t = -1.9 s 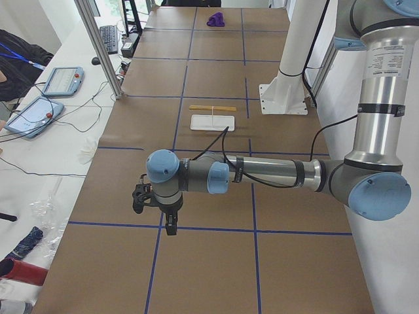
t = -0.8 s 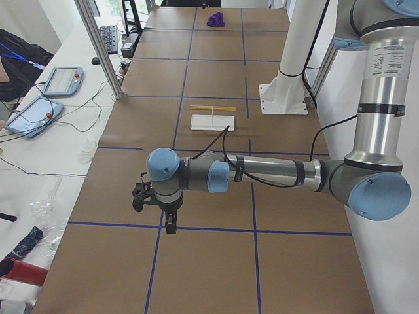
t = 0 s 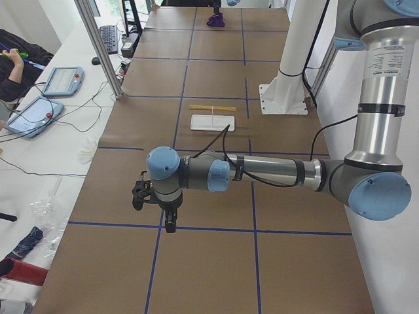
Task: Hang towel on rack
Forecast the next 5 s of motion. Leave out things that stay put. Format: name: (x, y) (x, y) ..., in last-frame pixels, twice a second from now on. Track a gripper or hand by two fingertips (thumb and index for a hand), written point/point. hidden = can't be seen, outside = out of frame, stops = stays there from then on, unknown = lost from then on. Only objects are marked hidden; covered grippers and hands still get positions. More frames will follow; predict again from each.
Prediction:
purple towel: (215, 20) (214, 20) (213, 20) (212, 20) (198, 10) (185, 2) (182, 15) (179, 28) hidden hidden hidden
person's hand: (5, 52)/(10, 50) (9, 55)/(15, 53) (13, 58)/(20, 56) (18, 61)/(25, 59) (17, 60)/(24, 59) (17, 59)/(24, 58) (19, 60)/(26, 59) (21, 61)/(28, 61) stops
robot's left gripper: (173, 228)/(175, 204) (173, 222)/(175, 199) (174, 219)/(176, 196) (174, 219)/(176, 195) (170, 214)/(173, 190) (159, 199)/(163, 176) (155, 171)/(162, 151) (152, 145)/(160, 127) (156, 118)/(165, 103) (174, 94)/(179, 77) (192, 72)/(192, 54)
robot's right gripper: (218, 20)/(216, 15) (222, 21)/(220, 15) (222, 21)/(220, 16) (217, 19)/(217, 19) (206, 7)/(205, 7) outside (183, 13)/(183, 12) (184, 27)/(184, 27) (189, 41)/(189, 40) (193, 53)/(193, 53) (196, 59)/(195, 59)

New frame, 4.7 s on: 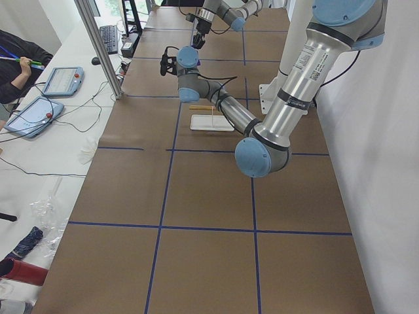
purple towel: hidden hidden (195, 64) (196, 64) (197, 65) (198, 65) (198, 65) (200, 71) (201, 79) (206, 73) (213, 63)
person's hand: (21, 60)/(29, 60) (23, 61)/(30, 60) (24, 63)/(31, 60) (24, 64)/(29, 59) (23, 64)/(26, 57) (22, 64)/(22, 55) (17, 62)/(20, 55) (16, 62)/(22, 57) (18, 63)/(25, 60) stops
robot's left gripper: (181, 86)/(183, 69) (194, 67)/(195, 49) (195, 62)/(196, 45) (195, 62)/(196, 46) (196, 63)/(197, 48) (199, 60)/(200, 52) (200, 57)/(200, 56) (200, 57)/(200, 56) (200, 56)/(200, 56) (202, 50)/(202, 50) (208, 33)/(208, 33)
robot's right gripper: (194, 56)/(194, 56) (197, 61)/(197, 60) (202, 61)/(201, 61) (205, 61)/(204, 60) (205, 61)/(205, 61) (206, 61)/(205, 61) (206, 61)/(206, 61) (210, 61)/(206, 60) (215, 55)/(208, 52) (219, 45)/(213, 41) (214, 30)/(209, 26)

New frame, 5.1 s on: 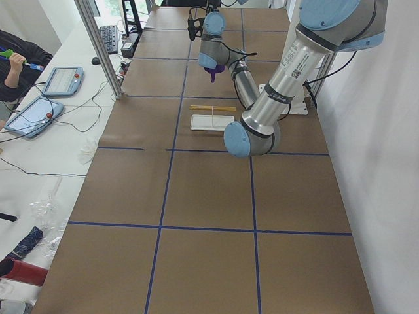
purple towel: (213, 61) (216, 64) (218, 66) (220, 80) (220, 92) (219, 101) (218, 105) (216, 110) (216, 113) stops
person's hand: (18, 63)/(26, 61) (23, 60)/(31, 61) (27, 59)/(36, 62) (34, 62)/(44, 67) stops
robot's left gripper: (208, 32)/(208, 31) (208, 32)/(208, 32) (214, 44)/(214, 44) (217, 56)/(217, 56) (215, 72)/(215, 72) (209, 90)/(209, 90) (206, 102)/(206, 102) (205, 113)/(205, 112) (204, 119)/(204, 118) (196, 125)/(199, 117) (175, 133)/(183, 125)
robot's right gripper: (213, 28)/(209, 24) (211, 18)/(206, 12) (209, 11)/(206, 4) (209, 5)/outside (209, 4)/outside stops

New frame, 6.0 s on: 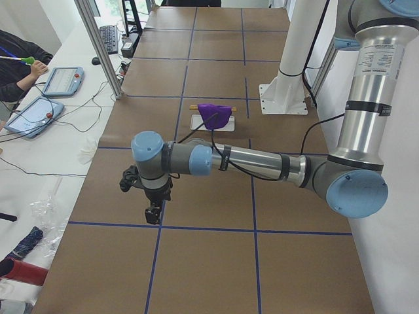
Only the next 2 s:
robot's left gripper: (157, 221)/(167, 200) (169, 237)/(177, 214) (169, 230)/(175, 207) stops

